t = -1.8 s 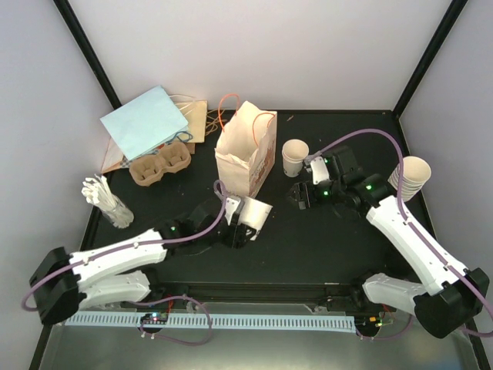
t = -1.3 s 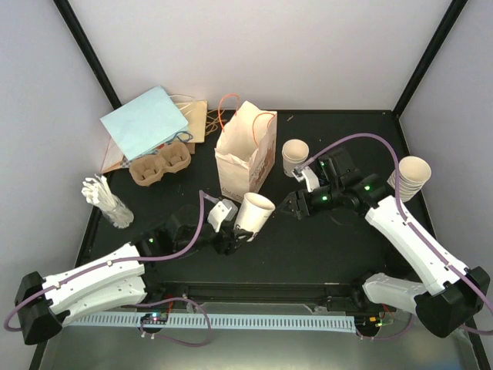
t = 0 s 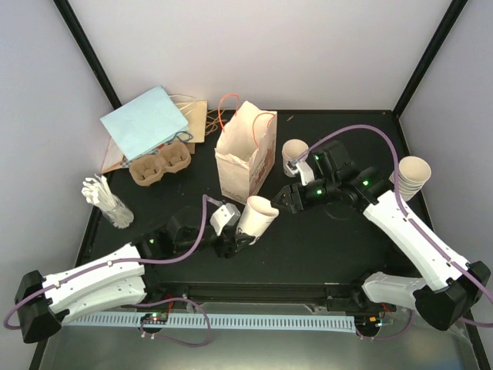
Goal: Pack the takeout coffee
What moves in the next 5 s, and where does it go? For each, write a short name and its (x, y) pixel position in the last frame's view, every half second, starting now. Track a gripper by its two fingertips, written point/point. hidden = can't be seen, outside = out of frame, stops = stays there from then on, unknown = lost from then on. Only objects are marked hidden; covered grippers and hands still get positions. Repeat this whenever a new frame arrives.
white paper cup: (256, 220) (255, 221) (258, 225) (267, 216) (269, 216) (267, 219) (271, 219) stops
robot's left gripper: (242, 222)/(253, 238) (242, 223)/(252, 240) (245, 227)/(255, 244) (241, 222)/(257, 246) (217, 208)/(240, 222) (188, 193)/(214, 196) (187, 198)/(214, 200) (188, 198)/(214, 201) (184, 198)/(210, 196) (181, 199)/(206, 194) (186, 211)/(210, 206)
robot's right gripper: (272, 205)/(283, 202) (269, 208)/(277, 206) (271, 214)/(273, 214) (277, 209)/(277, 209) (276, 200)/(277, 199) (276, 210)/(278, 210) (277, 206)/(293, 198) (292, 187)/(324, 178) (291, 201)/(322, 194) (277, 213)/(302, 203) (275, 211)/(289, 203)

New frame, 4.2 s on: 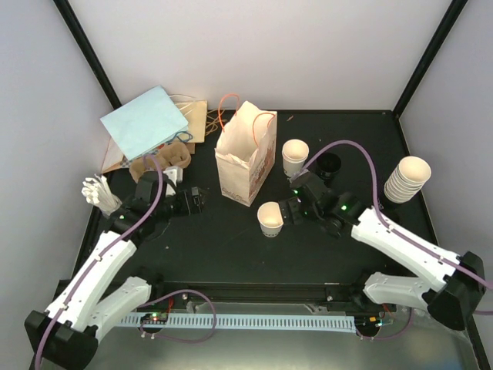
white paper cup: (272, 219) (272, 219) (272, 219) (272, 219) (273, 220) (276, 218) (281, 215) (283, 214) (283, 214) (283, 214) (292, 209)
robot's left gripper: (181, 199)/(207, 194) (185, 207)/(209, 202) (186, 210)/(210, 206) (186, 212)/(210, 208) (186, 212)/(210, 208) (187, 212)/(210, 208) stops
robot's right gripper: (281, 208)/(309, 199) (275, 213)/(296, 203) (278, 211)/(289, 206) (280, 215)/(290, 210) (283, 214)/(286, 213) (292, 206)/(293, 206) (315, 199)/(317, 199) (307, 197)/(318, 194) (290, 201)/(301, 197) (291, 206)/(298, 204) (299, 202)/(299, 202)

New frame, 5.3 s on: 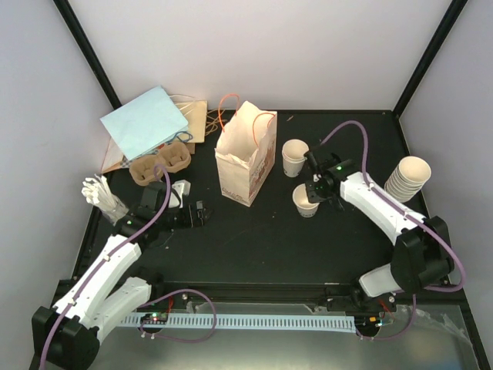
white paper cup: (307, 200) (315, 199) (319, 198) stops
paper bag with orange handles: (246, 153) (246, 153) (246, 153) (246, 153) (239, 153) (233, 161) (231, 187) (246, 164) (245, 180) (241, 184) (239, 183)
robot's left gripper: (190, 214)/(213, 211) (190, 215)/(213, 211) (189, 186)/(214, 184) (201, 131)/(225, 130) (220, 131)/(222, 131) (213, 145)/(213, 145) (210, 176)/(210, 176) (222, 149)/(222, 149) (228, 165)/(229, 165) (204, 164)/(232, 166) (146, 164)/(178, 158)
robot's right gripper: (319, 193)/(319, 193) (323, 192)/(335, 191) (306, 170)/(323, 167) (295, 161)/(325, 156) (300, 159)/(330, 153) (300, 172)/(329, 164) (299, 190)/(326, 181) stops

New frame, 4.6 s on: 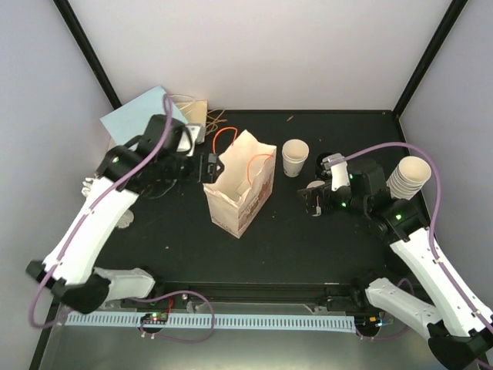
brown pulp cup carrier: (159, 163) (159, 163) (159, 163) (159, 163) (159, 163) (159, 163) (158, 163) (159, 165) (159, 177) (167, 192) (172, 196)
brown pulp cup carrier: hidden (160, 164) (160, 164) (160, 164) (160, 164) (160, 164) (159, 165) (159, 166) (160, 177) (168, 193) (172, 197)
robot's left gripper: (193, 166)/(223, 168) (136, 171)/(167, 162) (144, 170)/(169, 157) (145, 173)/(169, 161) (151, 173)/(168, 164) (153, 169)/(168, 161) (155, 168)/(165, 162) (153, 169)/(164, 164) (153, 180)/(165, 174) (161, 196)/(174, 191) (165, 196)/(186, 191)

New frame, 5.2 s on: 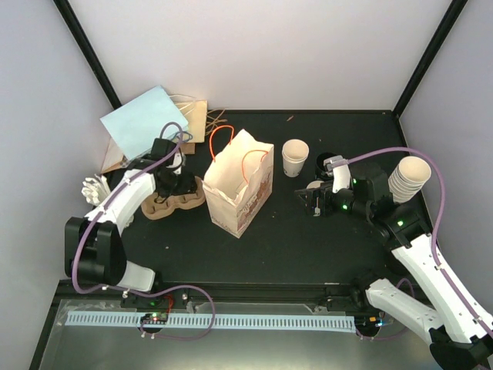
brown pulp cup carrier: (174, 197) (174, 197) (173, 196) (170, 193) (169, 189) (169, 186) (164, 178) (165, 159) (172, 201) (189, 223) (207, 243)
robot's left gripper: (177, 191)/(196, 188) (193, 193)/(208, 191) (194, 192)/(209, 191) (194, 192)/(200, 191) (190, 187)/(195, 187) (188, 181)/(190, 181) (174, 167)/(175, 167) (159, 154)/(160, 155) (153, 195)/(154, 195) (174, 231)/(175, 231) (186, 235)/(189, 236)

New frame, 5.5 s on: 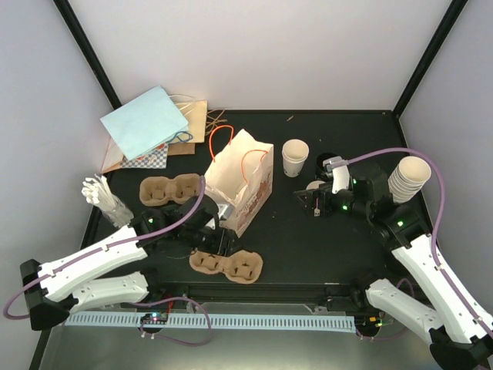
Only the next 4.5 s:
brown pulp cup carrier: (226, 264) (226, 266) (227, 267) (255, 263) (261, 262) stops
robot's left gripper: (226, 245)/(242, 247) (201, 248)/(230, 252) (218, 266)/(246, 269) (248, 264)/(275, 262) (258, 241)/(284, 240) (224, 236)/(249, 237) (214, 256)/(234, 255) (212, 251)/(231, 250) stops
robot's right gripper: (294, 195)/(319, 186) (294, 196)/(319, 188) (294, 198)/(318, 190) (293, 204)/(317, 197) (300, 207)/(328, 206) (284, 223)/(311, 225) (254, 251)/(284, 252) (243, 259)/(271, 262) (243, 263)/(269, 265) (247, 261)/(271, 264)

